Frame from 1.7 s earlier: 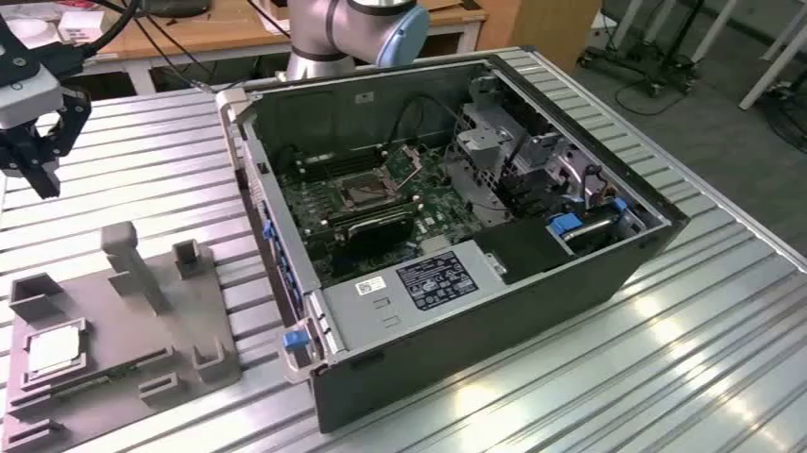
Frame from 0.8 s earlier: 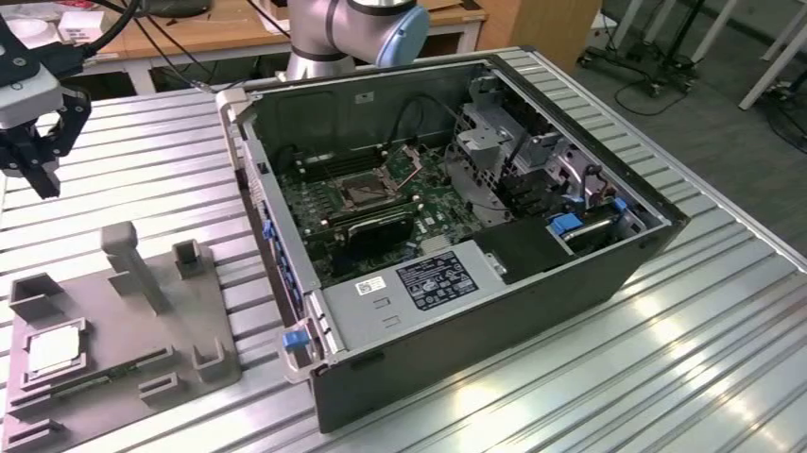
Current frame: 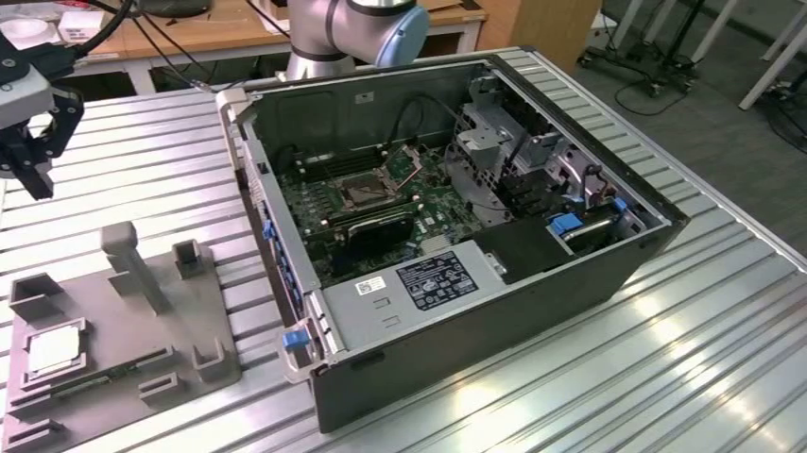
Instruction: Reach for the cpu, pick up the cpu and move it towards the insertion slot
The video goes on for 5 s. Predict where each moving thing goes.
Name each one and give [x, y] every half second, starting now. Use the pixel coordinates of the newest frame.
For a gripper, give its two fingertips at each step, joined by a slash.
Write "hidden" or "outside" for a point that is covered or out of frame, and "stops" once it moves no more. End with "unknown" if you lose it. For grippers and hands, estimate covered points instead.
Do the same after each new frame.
gripper: [51, 192]/[50, 192] [36, 196]/[17, 200] [29, 199]/[7, 203] [32, 198]/[2, 204] [37, 196]/outside [39, 196]/outside [46, 196]/outside [48, 203]/outside [52, 209]/outside [56, 216]/[1, 229] [57, 220]/[2, 233]

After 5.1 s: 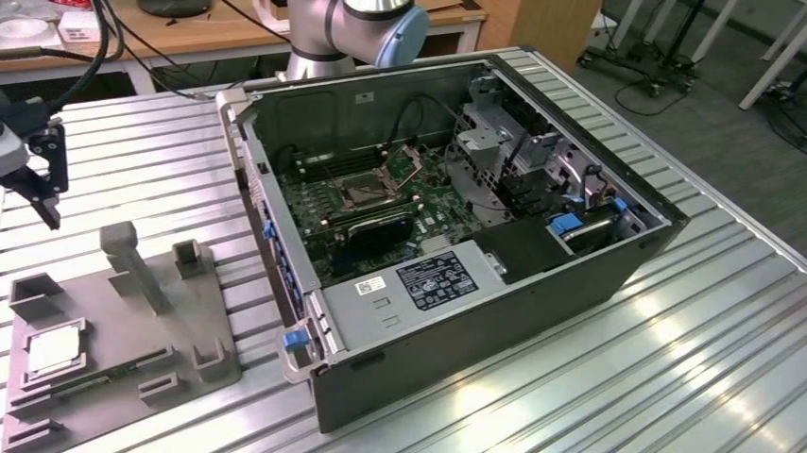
gripper: [57, 221]/[2, 234] [56, 234]/[1, 247] [44, 246]/outside [36, 259]/outside [31, 269]/outside [31, 275]/outside [31, 275]/outside [35, 273]/outside [47, 279]/outside [52, 288]/outside [56, 293]/outside

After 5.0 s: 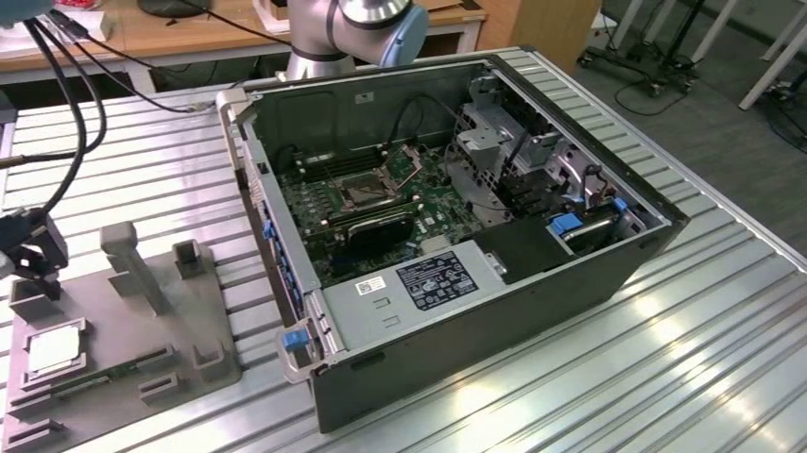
gripper: [56, 293]/outside [60, 296]/outside [64, 299]/outside [69, 305]/outside [73, 315]/outside [79, 321]/[2, 347] [84, 323]/[8, 348] [88, 327]/[13, 352] [92, 331]/[18, 355] [94, 335]/[22, 359] [97, 337]/[25, 361]

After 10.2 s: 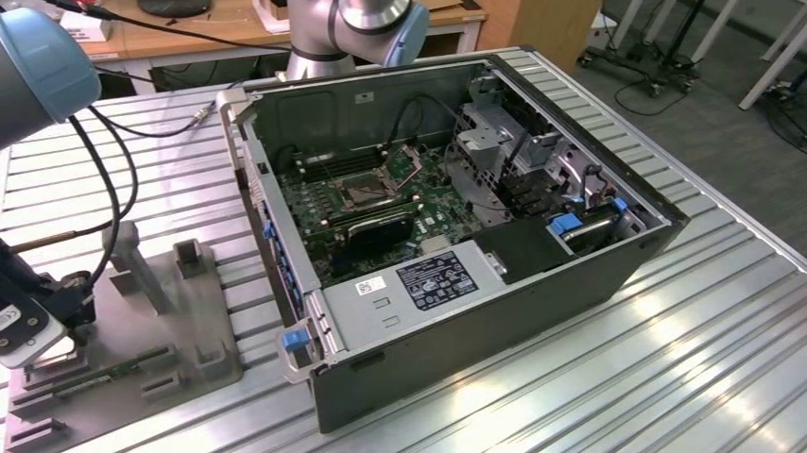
silver square CPU: [49, 341] [48, 340] [47, 339] [45, 337] [43, 335] [40, 332] [38, 330] [36, 328] [34, 326] stops
gripper: [83, 338]/[34, 354] [82, 337]/[32, 353] [81, 336]/[31, 352] [79, 334]/[29, 351] [77, 333]/[27, 349] [75, 330]/[24, 347] [72, 328]/[21, 344] [70, 326]/[19, 343] [69, 325]/[16, 341] stops

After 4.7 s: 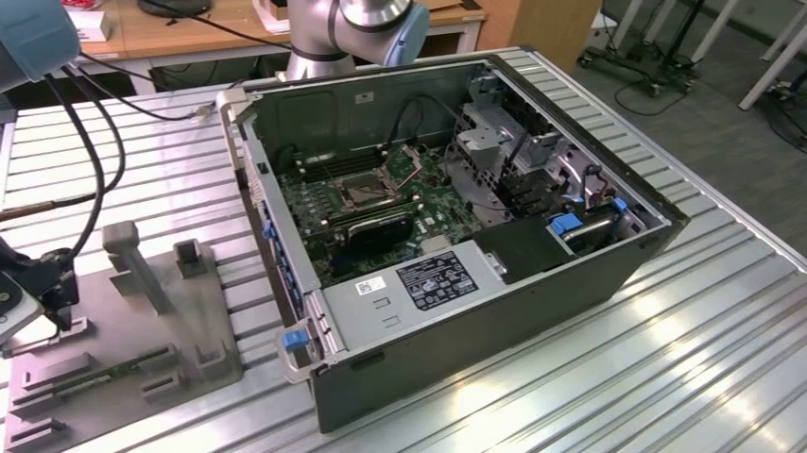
silver square CPU: [32, 323] [30, 322] [29, 321] [27, 321] [27, 320] [25, 319] [22, 317] [20, 315] [17, 313] stops
gripper: [66, 322]/[14, 339] [65, 321]/[12, 338] [64, 320]/[11, 337] [63, 319]/[9, 336] [62, 318]/[8, 335] [60, 317]/[6, 333] [58, 315]/[4, 331] [56, 313]/[1, 329] [54, 311]/outside stops

